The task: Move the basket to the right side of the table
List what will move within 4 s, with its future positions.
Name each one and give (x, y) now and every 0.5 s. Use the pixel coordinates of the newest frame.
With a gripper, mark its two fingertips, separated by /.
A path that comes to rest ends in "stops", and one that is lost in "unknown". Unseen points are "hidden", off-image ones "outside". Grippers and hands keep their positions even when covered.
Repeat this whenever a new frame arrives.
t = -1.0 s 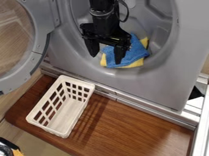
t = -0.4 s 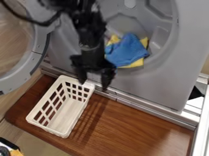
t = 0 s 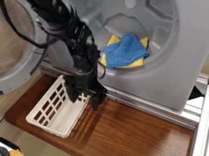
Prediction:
white plastic basket: (61, 106) (61, 106) (61, 107) (73, 109) (99, 118) (125, 126) (137, 130) (146, 134) (155, 137)
black robot gripper: (73, 102)/(95, 110) (75, 109)/(92, 116) (78, 111)/(85, 114) (87, 107)/(93, 110) (115, 116)/(122, 120) (143, 126)/(151, 130) (152, 130)/(166, 138) (156, 133)/(177, 145) (160, 135)/(189, 153)

